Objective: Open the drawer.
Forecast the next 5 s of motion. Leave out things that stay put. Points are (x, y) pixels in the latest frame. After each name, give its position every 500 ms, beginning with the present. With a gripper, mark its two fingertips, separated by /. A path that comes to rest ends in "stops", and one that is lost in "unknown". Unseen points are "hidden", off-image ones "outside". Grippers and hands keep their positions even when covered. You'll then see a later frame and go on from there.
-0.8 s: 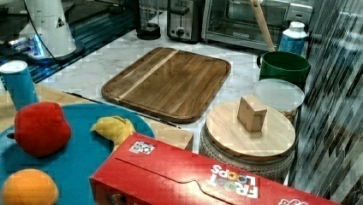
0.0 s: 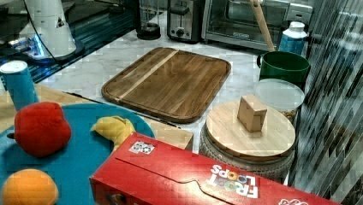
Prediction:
black robot gripper: outside outside outside (154, 55)/(173, 43) (136, 82)/(156, 66) (121, 105)/(144, 86) (123, 109)/(147, 93) (125, 113)/(149, 100) (121, 114)/(146, 102) (118, 114)/(145, 103) (129, 109)/(155, 97)

